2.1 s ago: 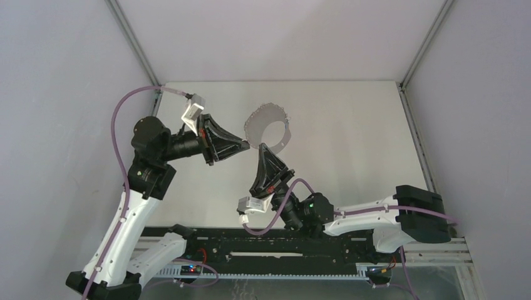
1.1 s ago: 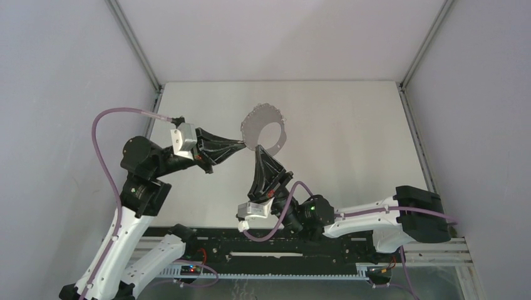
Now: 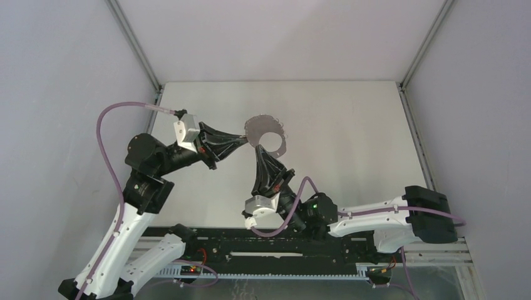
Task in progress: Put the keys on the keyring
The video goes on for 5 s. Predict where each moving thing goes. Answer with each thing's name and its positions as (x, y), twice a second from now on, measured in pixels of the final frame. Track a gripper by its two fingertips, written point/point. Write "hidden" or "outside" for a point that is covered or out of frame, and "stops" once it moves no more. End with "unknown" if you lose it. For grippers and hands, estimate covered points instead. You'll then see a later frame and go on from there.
metal keyring plate: (265, 136) (265, 141) (270, 148) (272, 151) (273, 153) (274, 154) (272, 154) (269, 153) (272, 153) stops
robot's left gripper: (246, 137)/(246, 137) (245, 138)/(245, 138) (248, 141)/(248, 141) (250, 145)/(250, 145) (246, 149)/(248, 152) (246, 150)/(248, 157) (246, 150)/(249, 160) (240, 141)/(248, 161) (243, 142)/(249, 154) (243, 148)/(243, 148) (243, 147)/(243, 147)
robot's right gripper: (256, 147)/(256, 147) (257, 148)/(257, 148) (259, 151)/(259, 151) (262, 151)/(262, 151) (264, 154)/(264, 154) (263, 157)/(263, 157) (264, 156)/(264, 156) (252, 157)/(252, 157) (254, 157)/(254, 157) stops

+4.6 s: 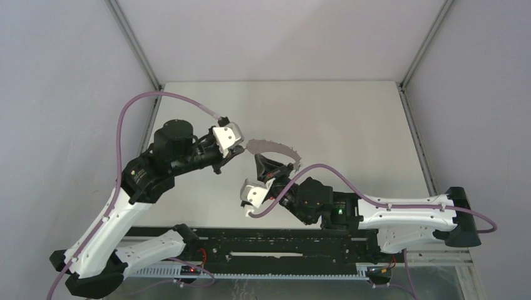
metal keyring plate: (273, 153) (274, 153) (275, 153) (270, 154) (251, 163) (255, 178) (251, 195) (248, 201) (252, 194) (255, 192) (260, 190)
key with blue tag: (298, 168) hidden hidden hidden (255, 167) (267, 180) (255, 207) (237, 228) hidden (254, 217) (264, 208)
robot's left gripper: (243, 148)/(243, 148) (244, 146)/(244, 146) (247, 145)/(247, 145) (248, 145)/(248, 145) (246, 156)/(246, 156) (248, 176)/(248, 176) (250, 183)/(250, 183) (251, 181)/(251, 181) (250, 172)/(250, 181) (244, 167)/(246, 180) (248, 169)/(249, 178)
robot's right gripper: (255, 157)/(255, 157) (257, 155)/(257, 155) (258, 155)/(258, 155) (254, 162)/(256, 157) (265, 166)/(270, 150) (261, 181)/(261, 167) (252, 193)/(251, 181) (247, 187)/(247, 181) (245, 181)/(245, 181) (257, 170)/(257, 170) (255, 172)/(255, 172)

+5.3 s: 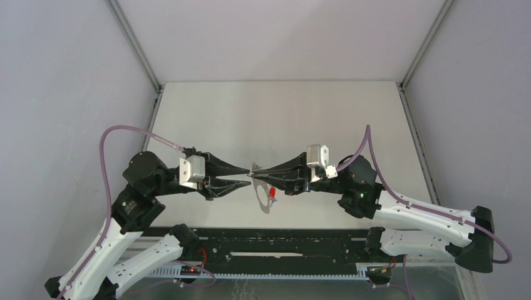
metal keyring plate: (261, 188) (260, 195) (259, 191) (255, 191) (251, 193) (240, 172) (239, 178) (235, 179) (236, 183) (237, 186) (244, 195)
key with blue tag: (270, 201) (272, 215) (265, 204) (259, 206) (255, 219) (242, 182) (244, 193) (234, 189) (235, 194) (236, 198) (251, 214)
robot's left gripper: (251, 172)/(251, 181) (253, 177)/(253, 182) (253, 179)/(253, 179) (250, 177)/(250, 177) (248, 175)/(248, 175) (238, 163)/(238, 163) (234, 166)/(234, 166) (233, 170)/(233, 170) (234, 172)/(234, 172) (236, 175)/(236, 175) (237, 181)/(237, 181)
robot's right gripper: (252, 173)/(252, 173) (250, 176)/(250, 176) (250, 178)/(250, 178) (272, 179)/(275, 159) (276, 174)/(292, 158) (277, 186)/(290, 181) (264, 189)/(274, 182) (267, 187)/(273, 184) (272, 185)/(272, 185) (274, 177)/(274, 177) (271, 183)/(271, 183)

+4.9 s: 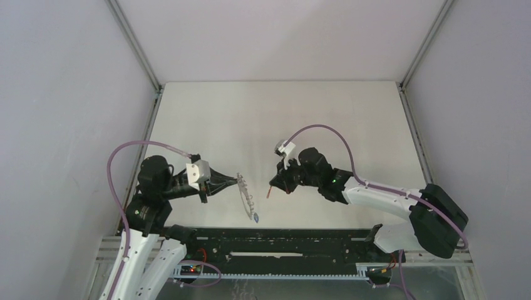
metal keyring plate: (246, 196) (238, 193) (244, 206) (250, 204) (255, 206) stops
key with red tag: (270, 190) (268, 198) (270, 185) (269, 185) (265, 186) (263, 192) (262, 195) (260, 197) (258, 196) stops
key with blue tag: (256, 217) (238, 207) (248, 227) (253, 223) (260, 229) stops
robot's left gripper: (237, 180)/(237, 180) (236, 184)/(236, 184) (241, 196)/(241, 196) (249, 191)/(249, 191) (251, 192)/(251, 192) stops
robot's right gripper: (271, 182)/(271, 182) (267, 191)/(267, 191) (270, 181)/(270, 181) (272, 183)/(272, 183) (263, 186)/(263, 186) (263, 189)/(263, 189) (261, 193)/(261, 193) (259, 193)/(259, 193) stops

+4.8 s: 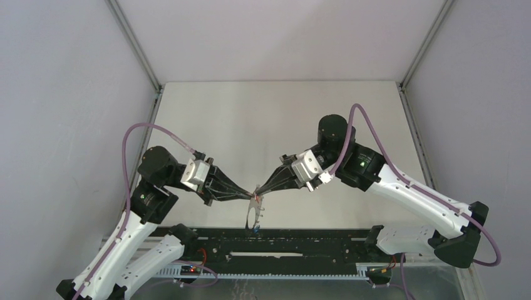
metal keyring plate: (255, 208) (254, 209) (254, 210) (254, 210) (254, 208) (255, 203) (257, 200) (258, 192) (249, 174) (244, 173) (244, 182)
key with red tag: (256, 196) (256, 196) (256, 195) (255, 193) (252, 188) (249, 181) hidden hidden (262, 152) stops
key with blue tag: (256, 228) (256, 229) (256, 229) (256, 229) (257, 228) (259, 221) (261, 219) (264, 209) (253, 181) (248, 179) (249, 200)
robot's left gripper: (252, 196)/(252, 196) (252, 196)/(252, 196) (251, 197)/(251, 197) (251, 197)/(251, 197) (251, 197)/(251, 197) (251, 185)/(251, 185) (251, 178)/(251, 178) (251, 168)/(251, 168) (244, 160)/(244, 160) (239, 167)/(239, 167) (239, 167)/(239, 167)
robot's right gripper: (256, 194)/(256, 194) (254, 194)/(254, 194) (251, 194)/(251, 194) (248, 193)/(248, 193) (241, 188)/(241, 188) (238, 179)/(237, 176) (236, 180)/(227, 160) (238, 180)/(227, 159) (275, 147)/(288, 132) (269, 141)/(283, 138) (258, 146)/(268, 144)

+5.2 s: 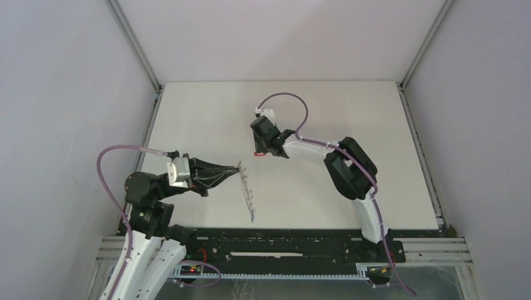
metal keyring plate: (246, 187) (242, 176) (246, 189) (246, 191) (244, 185) (248, 198) (251, 198) (254, 205) (254, 205) (253, 203) (258, 196)
key with red tag: (261, 152) (260, 152) (260, 152) (266, 155) (270, 163) (273, 170) (270, 174) (265, 181) (263, 183) (258, 162) (266, 175)
key with blue tag: (252, 215) (246, 182) (252, 218) (253, 224) (248, 198) (253, 224) (254, 212) (256, 220) (256, 229) (257, 223) (261, 208)
robot's left gripper: (238, 168)/(238, 168) (237, 168)/(237, 168) (237, 168)/(237, 168) (237, 168)/(237, 168) (238, 170)/(238, 170) (242, 178)/(242, 178) (247, 184)/(247, 184) (250, 193)/(250, 193) (251, 191)/(251, 191) (248, 187)/(248, 187) (253, 182)/(253, 182)
robot's right gripper: (260, 146)/(269, 144) (263, 149)/(268, 148) (266, 148)/(266, 148) (271, 151)/(271, 151) (267, 157)/(267, 157) (268, 163)/(268, 163) (269, 167)/(269, 167) (260, 175)/(260, 175) (260, 182)/(260, 182) (254, 149)/(254, 149) (264, 169)/(264, 169)

